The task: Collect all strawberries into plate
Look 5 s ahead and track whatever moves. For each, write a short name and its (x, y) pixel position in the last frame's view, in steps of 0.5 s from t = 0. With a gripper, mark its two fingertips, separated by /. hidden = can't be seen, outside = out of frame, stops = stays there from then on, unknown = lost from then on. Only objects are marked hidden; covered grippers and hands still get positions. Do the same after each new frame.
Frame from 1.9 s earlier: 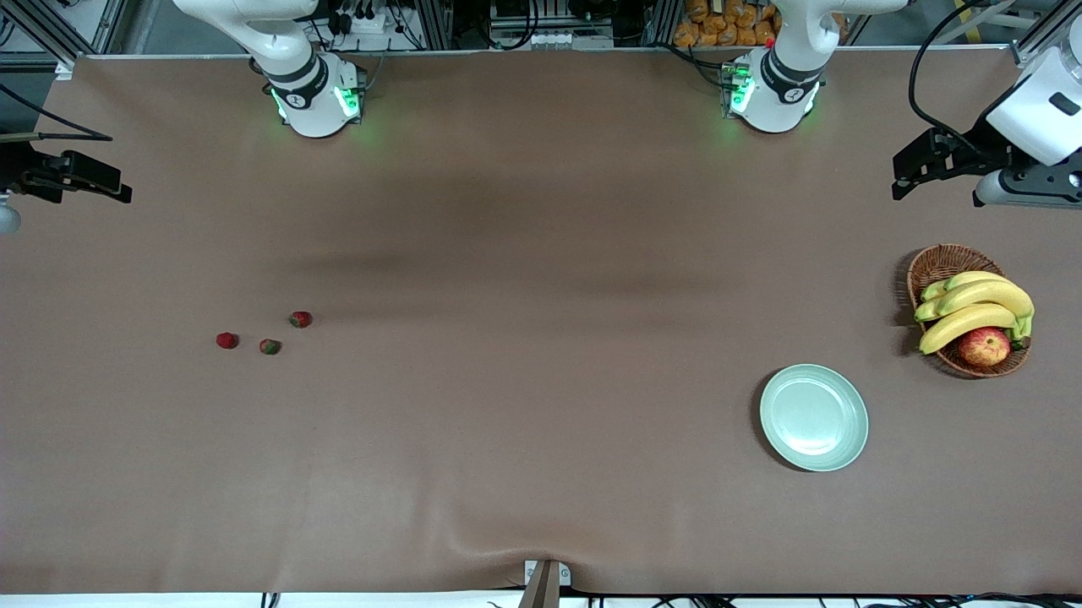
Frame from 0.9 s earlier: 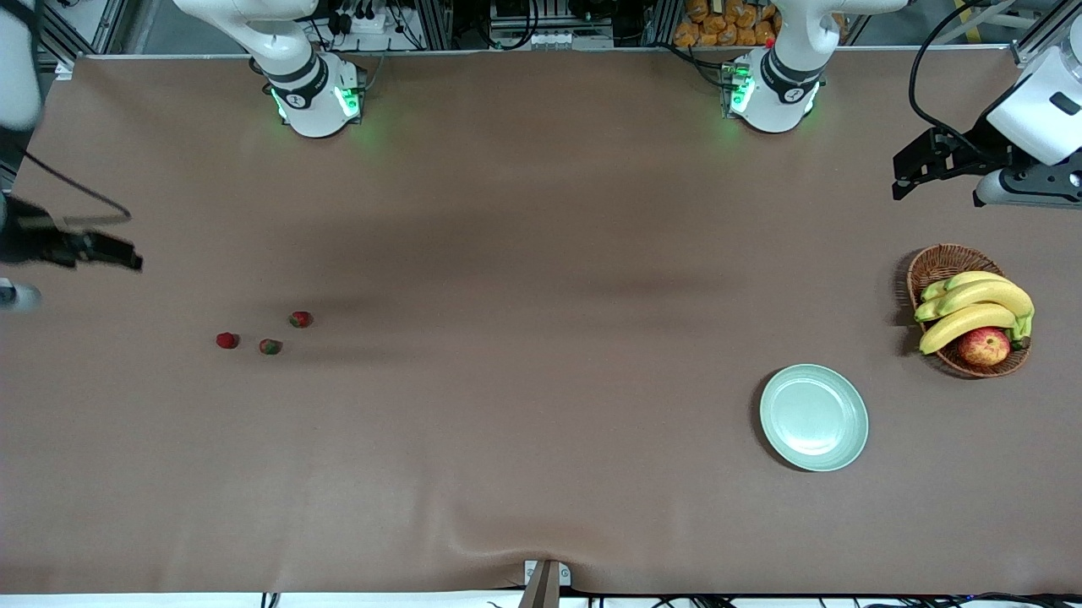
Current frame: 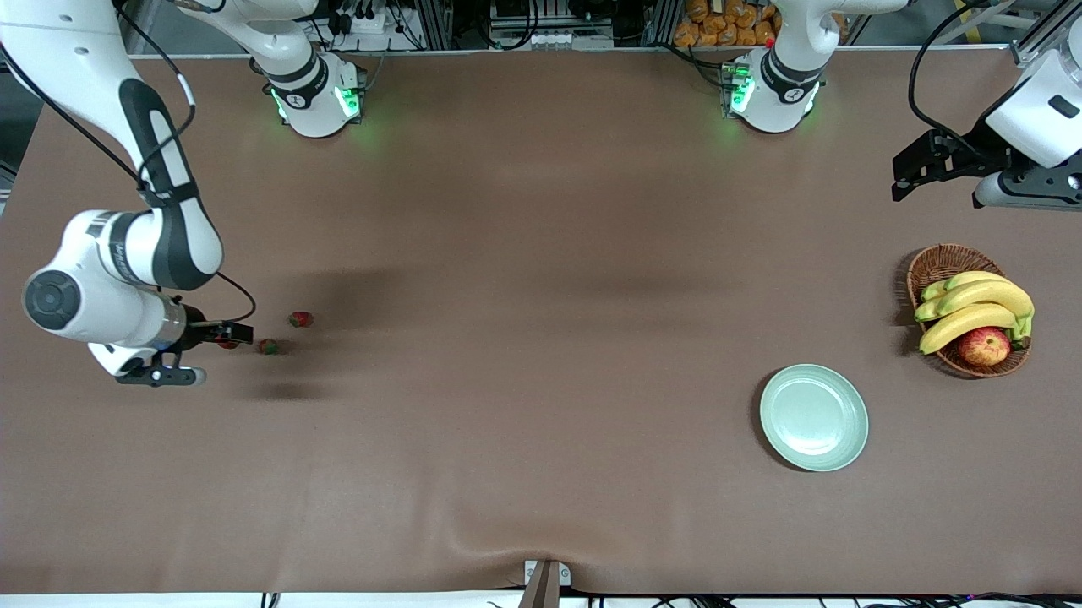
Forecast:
robot's left gripper: (896, 196)/(971, 201) (897, 196)/(971, 201) (897, 196)/(971, 201) (897, 196)/(971, 201) (897, 196)/(971, 201) (898, 196)/(972, 202) (898, 197)/(972, 202) (898, 197)/(972, 202) (898, 197)/(972, 202) (891, 208)/(964, 214) (841, 253)/(908, 256)
robot's right gripper: (201, 336)/(248, 337) (227, 339)/(271, 340) (239, 338)/(282, 339) (248, 336)/(281, 337) (254, 339)/(278, 340) (256, 344)/(275, 344) (262, 357)/(278, 357) (348, 360)/(364, 359) (453, 328)/(469, 327) (495, 306)/(510, 304) (493, 312)/(520, 309)

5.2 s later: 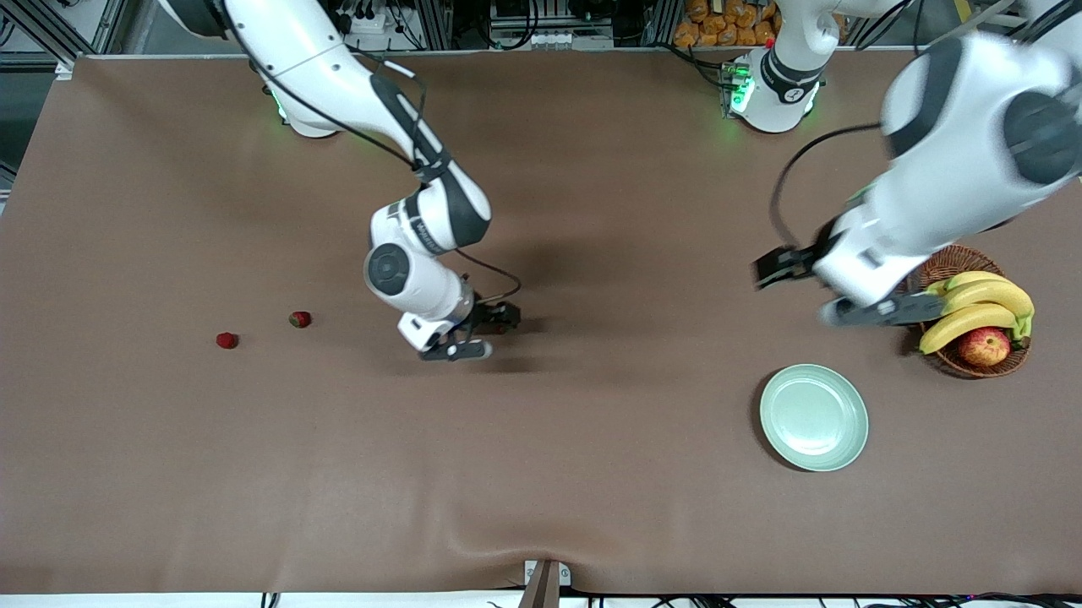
dark red strawberry with green top: hidden (497, 331) (497, 331) (497, 331) hidden hidden hidden hidden hidden hidden (822, 421)
robot's left gripper: (767, 282)/(827, 279) (617, 339)/(668, 324) (519, 347)/(563, 334) (486, 329)/(530, 322) (482, 332)/(525, 328) (479, 331)/(522, 329) (492, 334)/(508, 333) (494, 340)/(510, 338) (619, 399)/(634, 390) (766, 419)/(776, 406) (820, 422)/(827, 408)
robot's right gripper: (474, 325)/(514, 321) (352, 349)/(394, 348) (268, 338)/(311, 336) (276, 321)/(316, 320) (280, 317)/(316, 316) (287, 317)/(314, 315) (292, 318)/(306, 317) (282, 344)/(297, 342) (338, 348)/(354, 348) (432, 314)/(449, 315) (480, 309)/(496, 308)

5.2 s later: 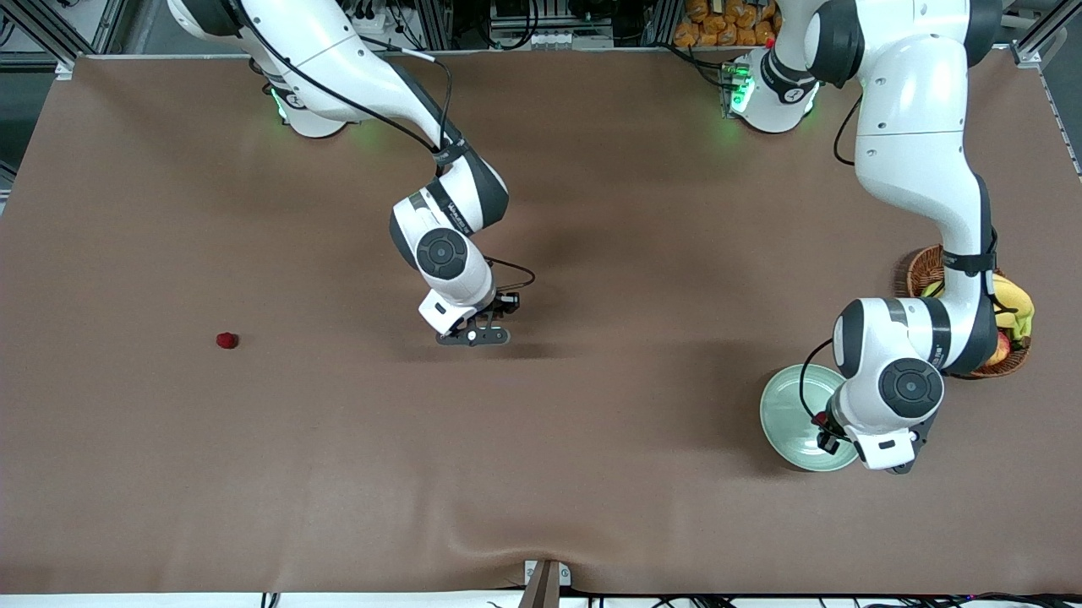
dark red strawberry with green top: (822, 421) (813, 433) (808, 441) stops
red strawberry with green top: hidden hidden (490, 309) (490, 309) (490, 309) (490, 309) (490, 309) (491, 310) (495, 317) (572, 373) hidden
robot's left gripper: (826, 431)/(833, 416) (771, 446)/(796, 410) (619, 400)/(651, 367) (509, 353)/(539, 322) (486, 326)/(501, 290) (486, 333)/(492, 296) (488, 332)/(494, 295) (487, 325)/(491, 300) (487, 329)/(490, 316) (565, 385)/(566, 371) (701, 447)/(700, 431)
robot's right gripper: (482, 312)/(499, 311) (449, 330)/(493, 332) (320, 353)/(365, 358) (220, 346)/(266, 348) (184, 341)/(228, 338) (190, 344)/(233, 340) (200, 339)/(238, 335) (209, 338)/(237, 335) (217, 338)/(231, 336) (218, 347)/(232, 346) (294, 346)/(308, 344)

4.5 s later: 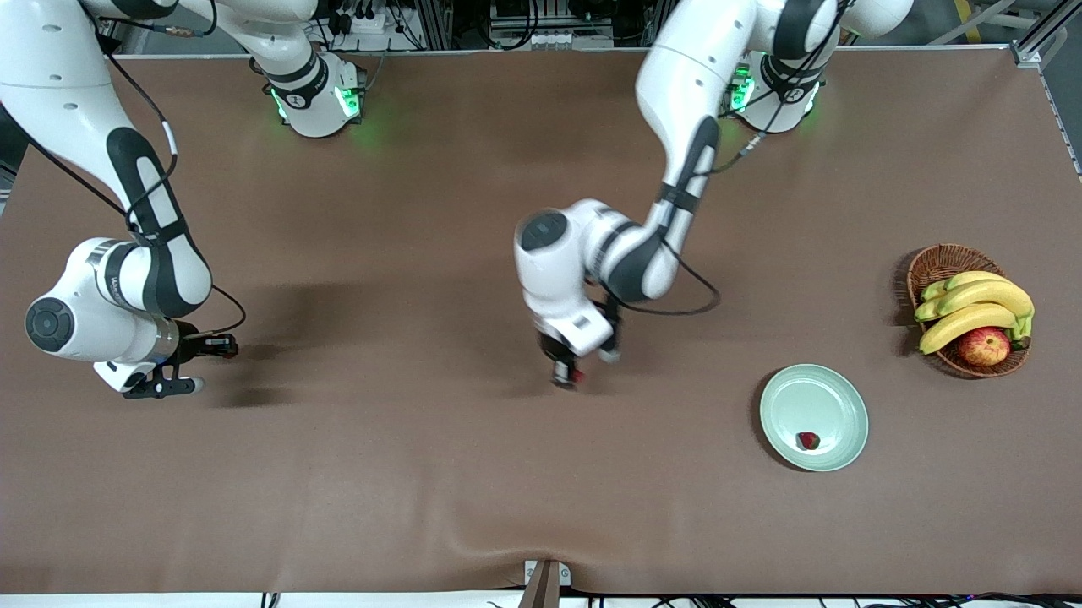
red strawberry with green top: (575, 375) hidden hidden hidden hidden hidden (847, 434) stops
robot's left gripper: (570, 388)/(571, 374) (705, 449)/(704, 432) (804, 461)/(800, 444) (857, 446)/(852, 429) (852, 446)/(847, 428) (836, 459)/(828, 411) (704, 414)/(712, 367) (614, 372)/(628, 329) (529, 338)/(548, 300) (497, 318)/(519, 285) (497, 318)/(522, 287)
robot's right gripper: (219, 348)/(234, 347) (298, 345)/(312, 343) (412, 316)/(427, 316) (481, 292)/(496, 290) (499, 298)/(513, 296) (495, 298)/(515, 295) (489, 308)/(524, 305) (422, 334)/(470, 336) (269, 321)/(319, 330) (113, 278)/(169, 285) (72, 239)/(134, 246)

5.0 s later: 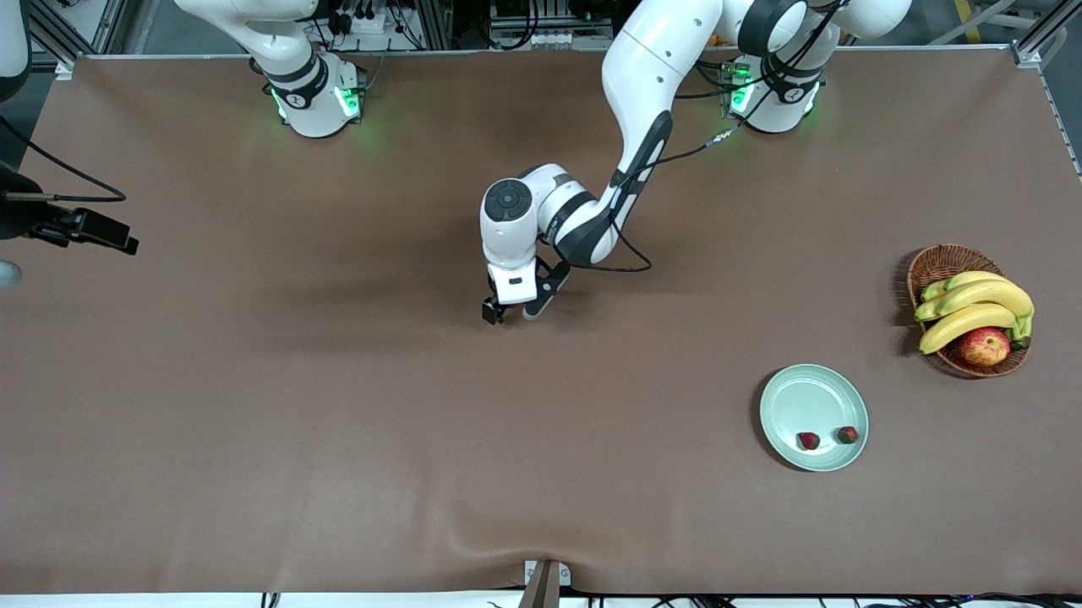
red strawberry: hidden hidden (516, 310) hidden hidden hidden hidden (788, 387) stops
robot's left gripper: (498, 319)/(522, 287) (493, 311)/(517, 284) (500, 305)/(509, 295) (583, 373)/(590, 359) (749, 429)/(749, 412) (817, 418)/(817, 402) (794, 405)/(794, 389) (795, 417)/(798, 382) (836, 423)/(847, 373) (858, 396)/(882, 347) (879, 306)/(919, 267)
robot's right gripper: (71, 241)/(134, 248) (60, 199)/(123, 205) (31, 158)/(101, 164) (31, 157)/(103, 161) (38, 155)/(111, 158) (44, 147)/(116, 150) (44, 147)/(117, 149) (45, 147)/(117, 150) (45, 148)/(117, 150) (43, 147)/(115, 149) (49, 130)/(119, 133)

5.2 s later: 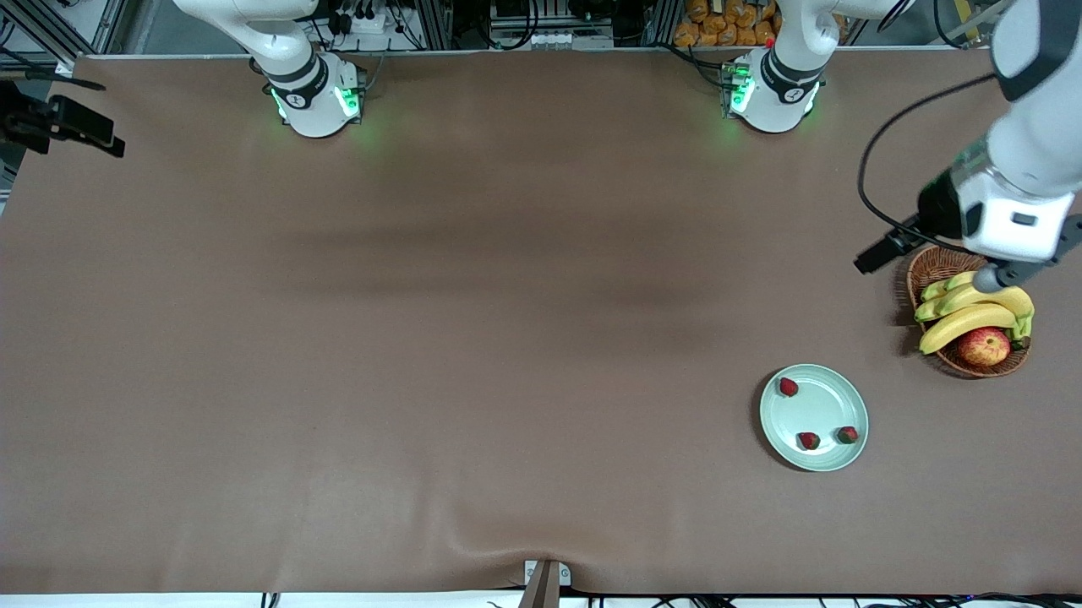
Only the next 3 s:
robot's left gripper: (862, 269)/(910, 236) (831, 226)/(894, 206) (873, 191)/(946, 187) (888, 176)/(966, 179) (882, 183)/(957, 187) stops
robot's right gripper: (51, 146)/(121, 149) (61, 162)/(129, 165) (68, 174)/(136, 177) (64, 183)/(131, 186) (58, 182)/(126, 185) (49, 175)/(118, 179) (39, 165)/(110, 169)

